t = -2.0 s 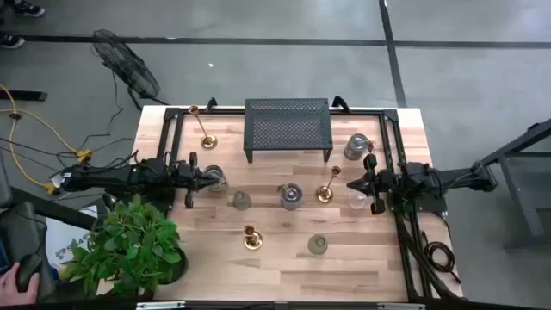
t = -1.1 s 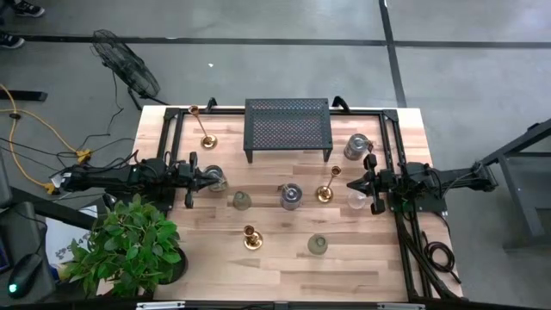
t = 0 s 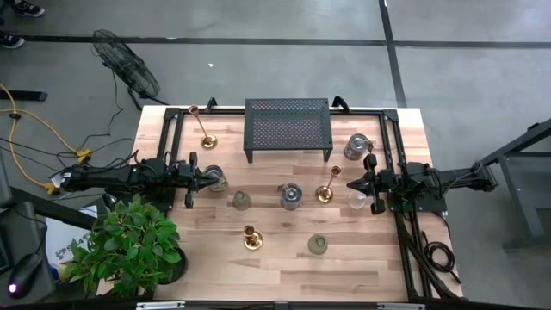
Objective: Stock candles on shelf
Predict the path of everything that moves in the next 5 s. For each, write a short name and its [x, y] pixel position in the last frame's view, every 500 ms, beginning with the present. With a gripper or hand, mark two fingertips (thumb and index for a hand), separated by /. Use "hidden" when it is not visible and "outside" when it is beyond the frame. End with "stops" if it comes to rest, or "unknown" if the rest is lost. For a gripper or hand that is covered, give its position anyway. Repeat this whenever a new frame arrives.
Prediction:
robot's left gripper: [218, 180]/[218, 180] [218, 170]/[219, 174] [216, 160]/[220, 176] [209, 155]/[221, 168] [208, 166]/[221, 178] [205, 161]/[219, 173] [203, 158]/[214, 171] [208, 162]/[215, 175] [210, 168]/[214, 176] stops

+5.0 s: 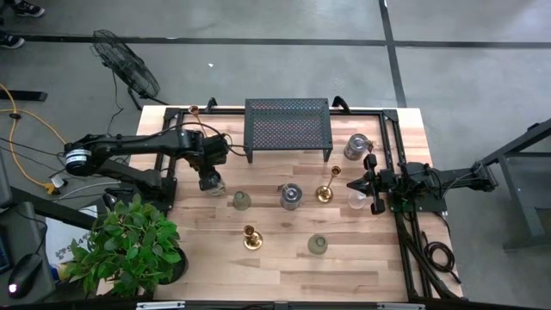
glass candle jar with metal lid: [214, 182] [215, 183] [217, 185] [215, 188] [218, 182] [221, 176] [232, 158] [247, 139] [257, 123] [261, 112] [260, 104]
hand on the right: outside outside outside outside outside outside outside outside outside [246, 307]/[234, 287] [246, 303]/[233, 270]
robot's left gripper: [212, 171]/[213, 173] [212, 173]/[212, 175] [212, 176]/[212, 176] [213, 175]/[213, 175] [214, 174]/[214, 174] [215, 165]/[215, 165] [228, 144]/[228, 144] [242, 122]/[242, 122] [250, 110]/[250, 110] [256, 97]/[256, 97] [253, 90]/[253, 90]

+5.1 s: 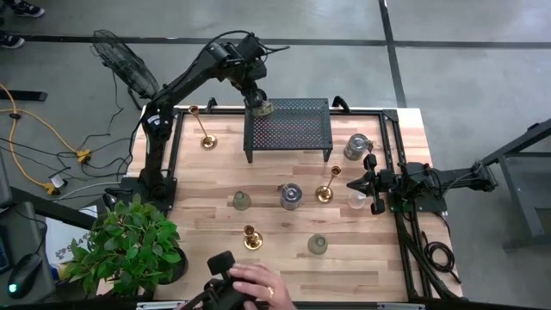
hand on the left: outside outside outside outside outside [215, 303]/[208, 279] [212, 307]/[200, 294] outside outside outside outside
hand on the right: [246, 302]/[232, 267] [250, 294]/[235, 263] [251, 294]/[237, 261] [251, 295]/[237, 262] [251, 296]/[237, 263] [243, 305]/[231, 275] [229, 308]/[221, 298] outside outside outside outside
robot's left gripper: [253, 89]/[253, 89] [254, 88]/[254, 88] [256, 87]/[256, 87] [257, 86]/[257, 86] [257, 86]/[259, 89] [253, 79]/[257, 88] [248, 79]/[253, 89] [244, 109]/[247, 120] [260, 153]/[259, 164] [275, 171]/[275, 182] [288, 175]/[288, 186]

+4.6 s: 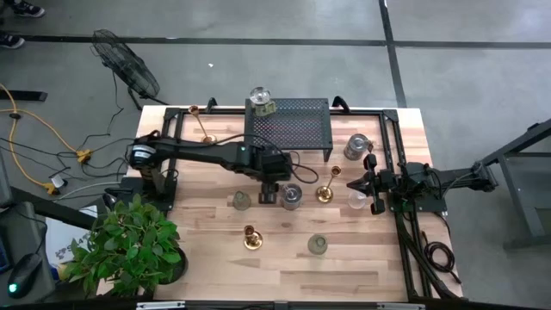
robot's left gripper: [279, 174]/[279, 184] [290, 176]/[290, 186] [293, 178]/[292, 188] [291, 176]/[290, 185] [291, 180]/[290, 188] [289, 184]/[288, 187] [286, 185]/[286, 187] stops

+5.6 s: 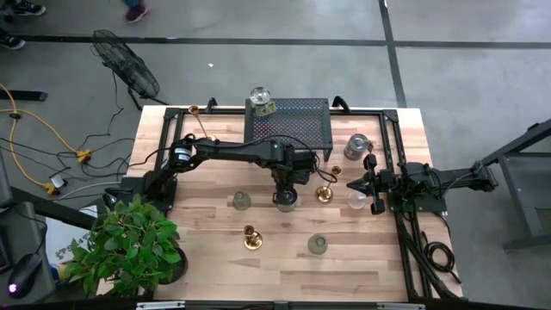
gray glass candle jar with metal lid: [286, 199] [282, 194] [281, 192] [285, 178] [288, 162] [291, 147] [289, 131] [291, 121] [292, 119] stops
robot's left gripper: [286, 186]/[286, 186] [285, 181]/[285, 181] [282, 179]/[282, 179] [286, 164]/[286, 164] [286, 148]/[286, 148] [286, 132]/[286, 132] [287, 116]/[287, 116] [286, 106]/[286, 106] [285, 103]/[285, 103] stops

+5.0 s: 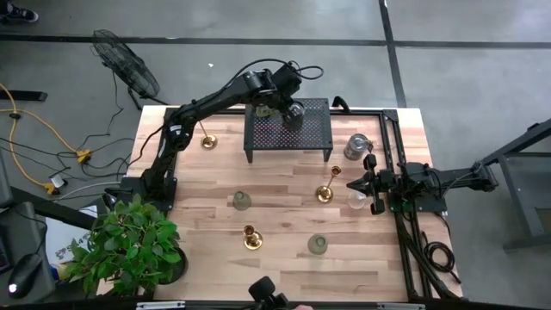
gray glass candle jar with metal lid: [294, 115] [294, 115] [294, 115] [294, 115] [293, 115] [293, 115] [293, 115] [291, 111] [289, 108] stops
robot's left gripper: [287, 99]/[288, 101] [281, 92]/[287, 99] [301, 115]/[304, 124] [302, 142]/[302, 142] [306, 137]/[306, 137] [302, 135]/[302, 135] [304, 132]/[304, 132] [301, 121]/[302, 121] [300, 113]/[300, 113] [302, 108]/[302, 108] [297, 122]/[297, 122]

